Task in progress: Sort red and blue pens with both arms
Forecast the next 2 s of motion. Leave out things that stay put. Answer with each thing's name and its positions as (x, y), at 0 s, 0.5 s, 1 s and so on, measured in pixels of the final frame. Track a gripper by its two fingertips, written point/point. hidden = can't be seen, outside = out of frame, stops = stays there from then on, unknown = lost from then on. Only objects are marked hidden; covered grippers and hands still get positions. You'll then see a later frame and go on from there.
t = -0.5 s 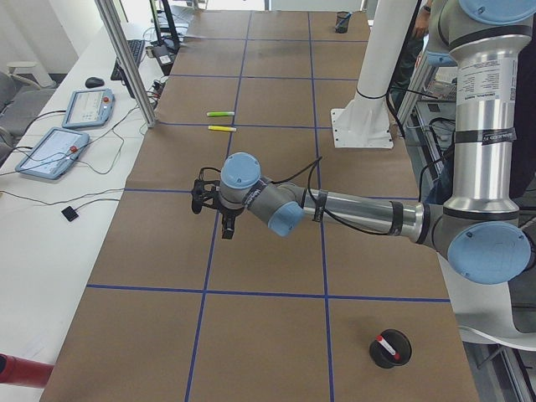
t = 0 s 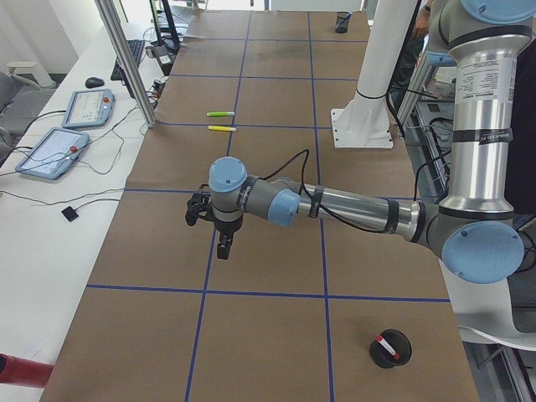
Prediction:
robot's left gripper: (225, 255)/(231, 229) (226, 256)/(233, 230) (236, 254)/(242, 228) stops

